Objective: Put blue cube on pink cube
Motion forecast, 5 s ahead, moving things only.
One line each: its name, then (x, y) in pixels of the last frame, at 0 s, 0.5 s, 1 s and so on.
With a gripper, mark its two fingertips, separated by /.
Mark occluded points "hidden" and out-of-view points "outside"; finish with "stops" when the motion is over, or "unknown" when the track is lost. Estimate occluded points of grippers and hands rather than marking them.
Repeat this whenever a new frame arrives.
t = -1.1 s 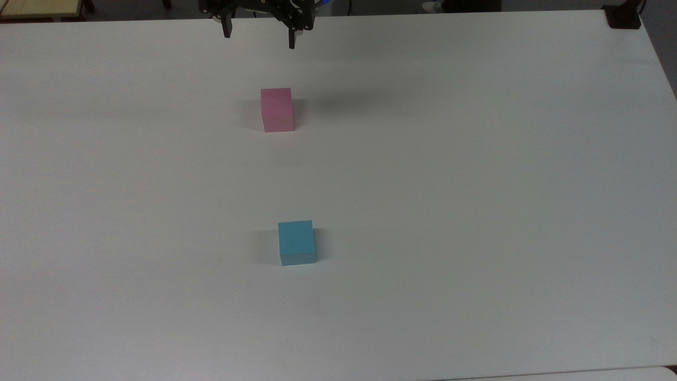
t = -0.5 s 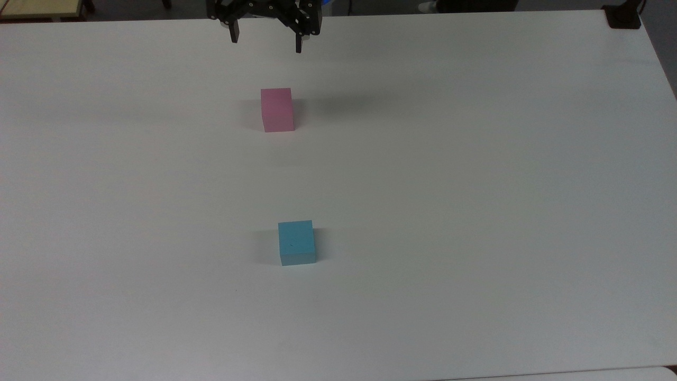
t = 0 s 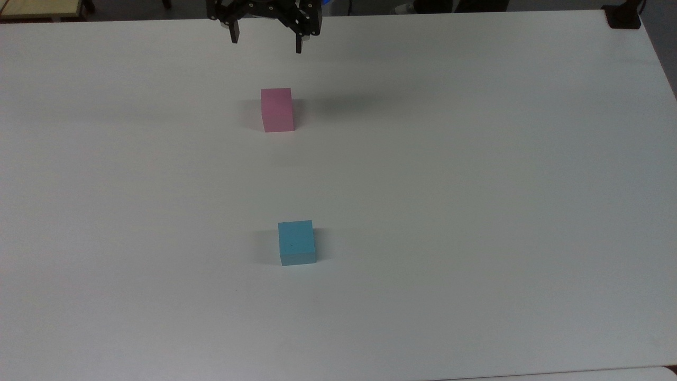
blue cube: (297, 242) (297, 242) (297, 242) (297, 242) (297, 242) (297, 242) (293, 236) (275, 186) (273, 117) (285, 79) (278, 77)
gripper: (235, 45)/(295, 54) (236, 45)/(296, 54) (255, 91)/(316, 98) (264, 195)/(323, 204) (271, 232)/(323, 237) (275, 243)/(321, 246) (284, 252)/(318, 254) (245, 197)/(285, 201) (254, 103)/(291, 103) (273, 70)/(306, 68) (263, 76)/(294, 75)

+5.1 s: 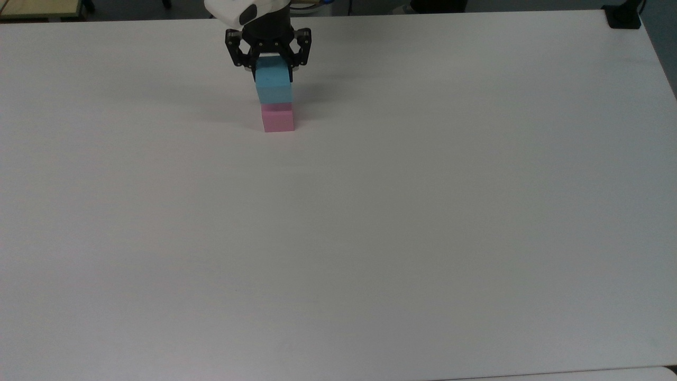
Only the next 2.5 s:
gripper: (258, 82)/(289, 81) (253, 89)/(283, 89) (252, 88)/(287, 88) (239, 74)/(287, 77) outside/(270, 5) (210, 22)/(273, 29)

